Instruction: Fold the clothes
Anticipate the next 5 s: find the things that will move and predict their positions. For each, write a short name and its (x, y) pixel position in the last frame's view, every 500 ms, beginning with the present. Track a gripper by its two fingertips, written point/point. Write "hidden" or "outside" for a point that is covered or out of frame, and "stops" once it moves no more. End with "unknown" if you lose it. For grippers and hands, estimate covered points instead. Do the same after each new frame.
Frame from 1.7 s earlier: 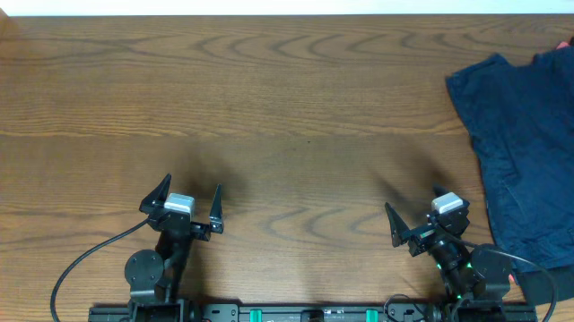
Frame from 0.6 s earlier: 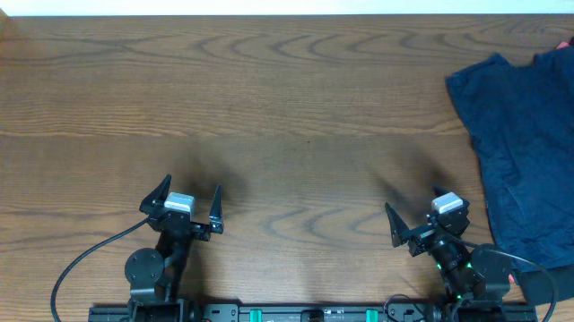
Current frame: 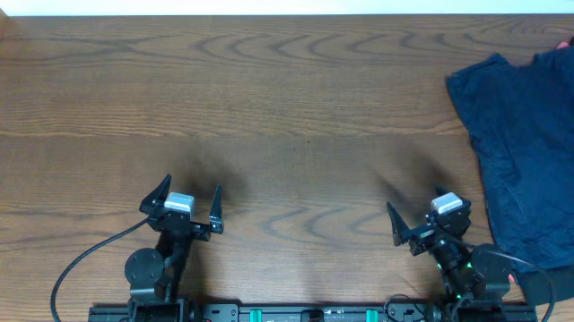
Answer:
navy blue shorts: (533, 150) (533, 150) (533, 150) (533, 150) (533, 150) (533, 150) (533, 150) (533, 150) (515, 127) (417, 139) (410, 136)
robot's left gripper: (172, 175)/(219, 186) (172, 175)/(219, 186) (176, 184)/(219, 190) (173, 174)/(216, 172) (174, 174)/(217, 171) (173, 173)/(217, 171) (173, 173)/(217, 171) (173, 174)/(217, 171) (173, 171)/(216, 168) (172, 166)/(216, 164) (172, 136)/(214, 131)
robot's right gripper: (390, 203)/(434, 184) (394, 199)/(440, 181) (402, 190)/(448, 180) (402, 156)/(448, 150) (441, 135)/(477, 137) (471, 149)/(495, 152) (482, 157)/(496, 159) (489, 160)/(489, 160) (427, 73)/(427, 73) (309, 149)/(309, 149) (371, 115)/(398, 112)

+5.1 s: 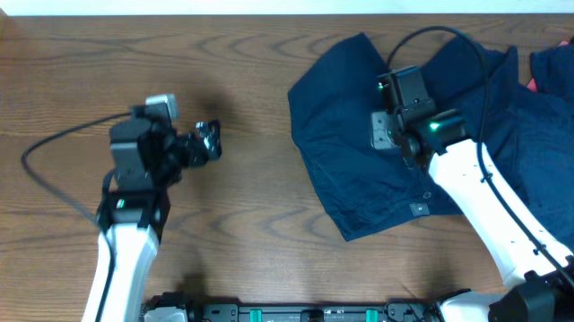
navy blue shorts: (408, 136) (408, 136) (408, 136) (371, 128) (277, 109) (257, 108) (257, 109) (257, 109) (257, 109) (219, 115) (181, 121)
robot's left gripper: (179, 124)/(218, 118) (246, 109)/(275, 100) (280, 100)/(302, 92) (297, 95)/(297, 95) (160, 56)/(170, 43) (185, 167)/(200, 134) (169, 195)/(193, 165) (177, 188)/(187, 178) (188, 192)/(189, 191) (120, 157)/(121, 157) (103, 177)/(130, 142)
robot's right gripper: (379, 127)/(407, 125) (398, 149)/(432, 155) (399, 153)/(433, 159) (399, 153)/(433, 159) (398, 149)/(431, 155) (397, 147)/(430, 153) (397, 147)/(430, 152) (396, 146)/(430, 152) (396, 147)/(429, 152) (396, 148)/(430, 153) (393, 144)/(427, 149)

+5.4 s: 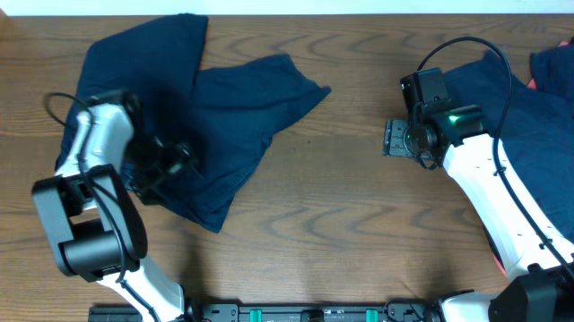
navy blue shorts: (181, 121) (181, 125) (181, 129) (194, 126) (227, 123) (240, 134) (236, 142) stops
robot's left gripper: (171, 201)/(203, 175) (189, 235)/(221, 209) (191, 240)/(223, 214) (202, 231)/(215, 220) (202, 200)/(203, 200) (171, 207)/(172, 206) (157, 190)/(162, 187) stops
robot's right gripper: (391, 140)/(424, 143) (342, 115)/(363, 113) (310, 117)/(325, 120) (318, 118)/(318, 118) (375, 145)/(375, 145) (428, 160)/(428, 160) (417, 141)/(417, 141) (355, 199)/(364, 199) (337, 235)/(361, 236) (327, 227)/(347, 238) (333, 231)/(333, 231)

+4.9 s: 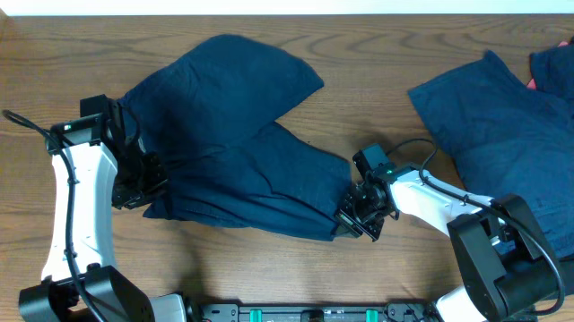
navy blue shorts: (235, 144) (242, 140) (265, 137) (257, 136) (246, 145) (242, 145) (238, 146) (238, 146) (251, 151) (284, 166) (288, 166)
robot's left gripper: (158, 193)/(163, 190) (171, 204)/(171, 203) (188, 195)/(189, 195) (172, 161)/(173, 160) (171, 160)/(172, 159) (160, 171)/(165, 167) (155, 173)/(160, 169) (155, 175)/(160, 171) (159, 153)/(159, 153) (159, 147)/(177, 133) (174, 165)/(195, 149)
robot's right gripper: (334, 234)/(334, 234) (357, 167)/(357, 167) (380, 73)/(380, 73) (335, 40)/(335, 40) (286, 52)/(286, 52) (281, 82)/(316, 68) (320, 78)/(354, 80) (299, 82)/(320, 84) (332, 115)/(332, 115) (379, 160)/(390, 162) (379, 157)/(407, 162)

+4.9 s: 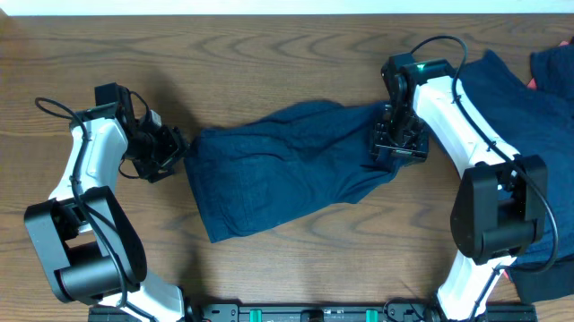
navy blue shorts: (288, 166) (290, 166) (290, 166) (290, 166) (293, 162) (297, 157) (300, 153) stops
robot's left gripper: (174, 166)/(195, 150) (186, 162)/(206, 147) (192, 174)/(213, 158) (193, 184)/(214, 168) (189, 183)/(211, 167) (189, 186)/(210, 170) (189, 187)/(212, 170) (201, 165)/(222, 148) (203, 165)/(221, 151) (181, 156)/(207, 138) (187, 153)/(209, 137)
robot's right gripper: (377, 159)/(405, 164) (391, 98)/(422, 99) (371, 106)/(396, 100) (369, 102)/(369, 102) (374, 36)/(374, 36) (360, 67)/(360, 67) (385, 80)/(392, 81) (383, 138)/(387, 138) (375, 149)/(380, 149) stops

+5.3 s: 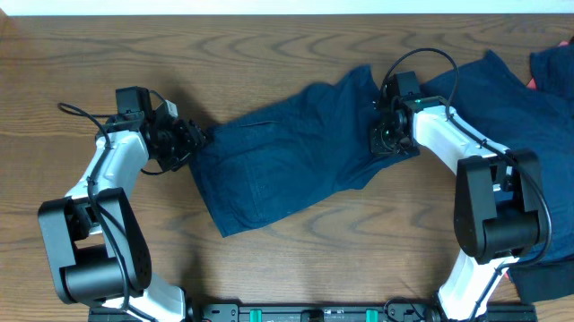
navy blue shorts: (300, 153) (300, 155) (295, 166) (291, 173) (291, 166) (290, 158) (288, 156) (289, 156) (285, 155) (275, 155) (264, 155)
robot's left gripper: (194, 150)/(211, 137) (205, 160)/(205, 159) (179, 184)/(180, 183) (184, 204)/(204, 180) (191, 211)/(211, 187) (189, 150)/(196, 142) (173, 187)/(200, 161) (187, 177)/(210, 160) (207, 183)/(208, 182) (204, 140)/(204, 139) (226, 132)/(226, 131)
robot's right gripper: (374, 148)/(379, 148) (374, 148)/(379, 148) (371, 148)/(376, 148) (369, 148)/(376, 148) (369, 149)/(375, 149) (368, 125)/(379, 126) (366, 109)/(376, 109) (328, 117)/(340, 114) (318, 127)/(321, 126) (273, 156)/(273, 156) (229, 183)/(229, 183)

